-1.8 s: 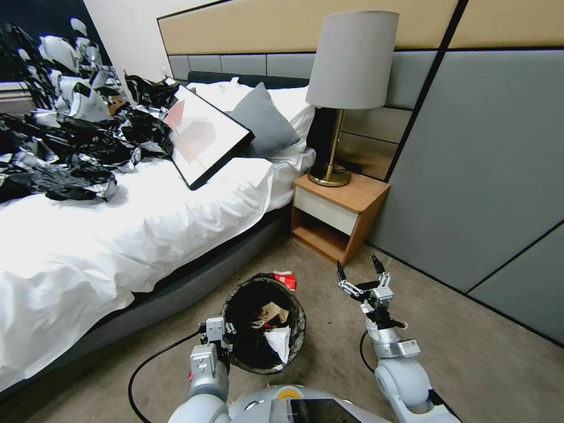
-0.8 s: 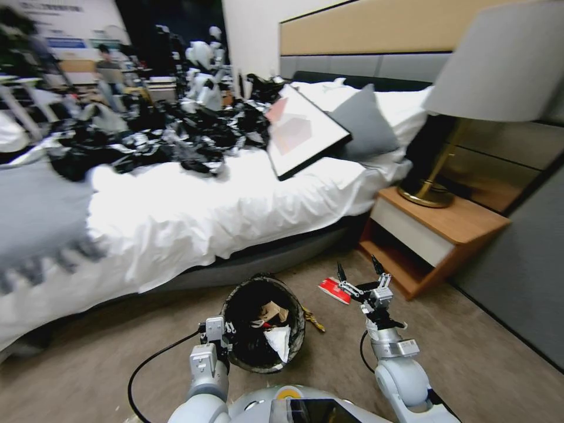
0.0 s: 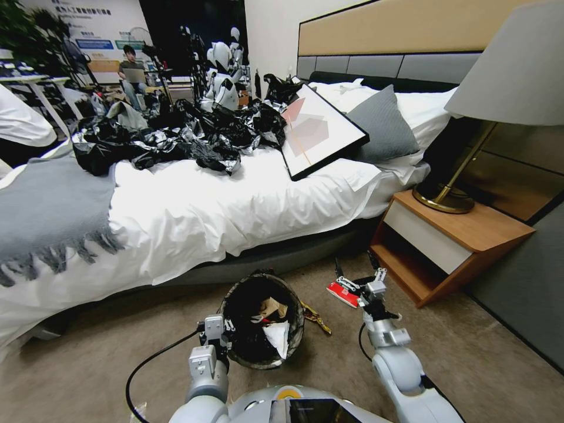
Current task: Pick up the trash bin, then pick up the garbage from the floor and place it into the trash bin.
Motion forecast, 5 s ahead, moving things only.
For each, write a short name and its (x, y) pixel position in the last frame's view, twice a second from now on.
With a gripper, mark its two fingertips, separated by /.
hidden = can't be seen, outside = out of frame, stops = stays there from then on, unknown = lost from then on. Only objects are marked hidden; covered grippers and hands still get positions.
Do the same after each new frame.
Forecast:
robot's right gripper: (363, 252)/(333, 260) (359, 256)/(335, 266) (362, 257)/(342, 267) (364, 261)/(346, 270) (363, 263)/(346, 273) (352, 265)/(337, 276) (348, 272)/(333, 282) (348, 286)/(333, 295) (347, 291)/(338, 296) (345, 294)/(344, 294) (344, 294)/(344, 294)

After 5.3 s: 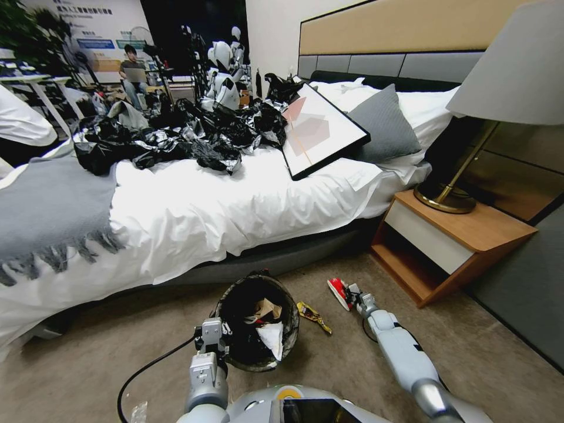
red and white paper package: (340, 294) (325, 269) (291, 284) (265, 311) (258, 318) (256, 319) (253, 319) (251, 320) stops
robot's right gripper: (343, 288)/(342, 288) (333, 258)/(333, 258) (288, 271)/(288, 271) (262, 307)/(262, 307) (259, 307)/(259, 307) (263, 300)/(257, 308) (270, 296)/(255, 318) (277, 286)/(257, 314) (334, 242)/(301, 255) (361, 252)/(327, 260) (353, 255)/(323, 263)

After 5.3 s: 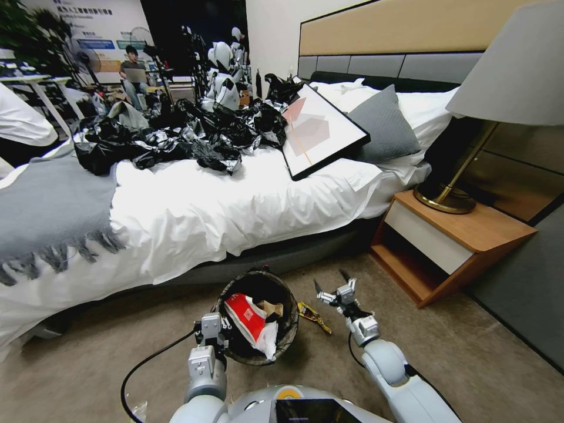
yellow snack wrapper: (314, 317) (314, 317) (314, 317) (311, 315) (307, 310) (305, 311) (304, 305) (308, 261) (284, 247) (252, 282) (251, 294)
robot's right gripper: (338, 270)/(314, 281) (325, 301)/(308, 315) (323, 312)/(309, 327) (323, 309)/(308, 323) (314, 310)/(307, 317) (311, 313)/(311, 313) (312, 310)/(312, 310) (321, 269)/(321, 269) (297, 242)/(297, 242) (261, 288)/(261, 288) (262, 297)/(262, 297)

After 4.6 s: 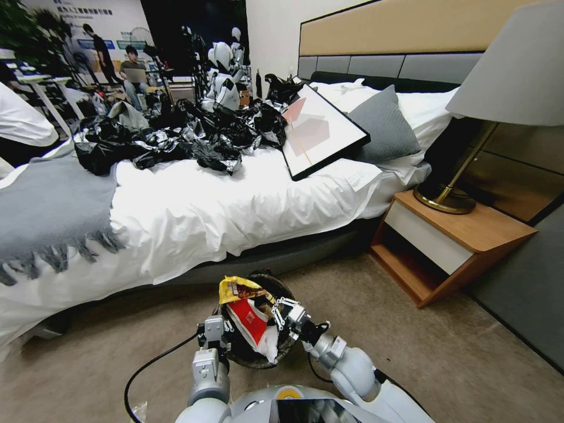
yellow snack wrapper: (247, 292) (252, 294) (256, 297) (256, 300) (262, 303) stops
robot's right gripper: (260, 291)/(259, 291) (263, 296)/(263, 296) (269, 299)/(268, 300) (275, 295)/(264, 308) (282, 293)/(261, 317) (285, 289)/(264, 316) (338, 244)/(304, 259) (368, 248)/(334, 255) (368, 251)/(334, 258) (364, 253)/(331, 260) (362, 253)/(329, 260)

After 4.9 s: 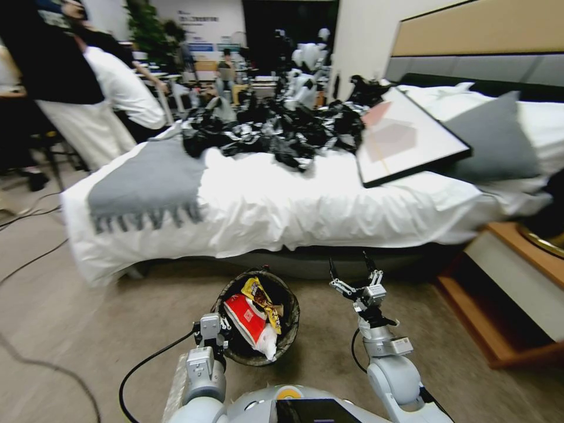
small red candy wrapper: hidden (304, 336) (330, 345) (351, 356) stops
robot's right gripper: (362, 253)/(329, 260) (360, 253)/(328, 260) (359, 253)/(327, 260) (358, 253)/(326, 260) (361, 255)/(330, 262) (370, 275)/(338, 278) (368, 314)/(338, 319) (371, 343)/(343, 349) (371, 355)/(345, 362) (374, 359)/(349, 364) (373, 352)/(348, 356)

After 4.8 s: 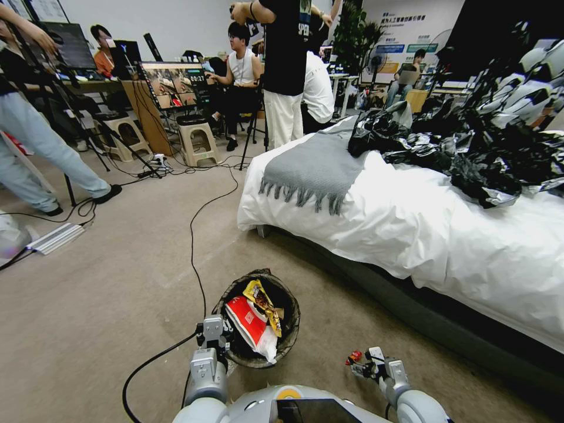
small red candy wrapper: (353, 359) (353, 359) (353, 359) (353, 359) (354, 358) (354, 358) (354, 356) (354, 354) (354, 352) (349, 321) (320, 288)
robot's right gripper: (373, 354)/(348, 358) (371, 351)/(347, 356) (372, 355)/(348, 360) (370, 356)/(348, 361) (368, 356)/(348, 360) (367, 358)/(347, 362) (360, 359)/(348, 361) (355, 359)/(353, 359) (355, 356)/(355, 357) (351, 328)/(350, 328) (328, 281)/(327, 282)

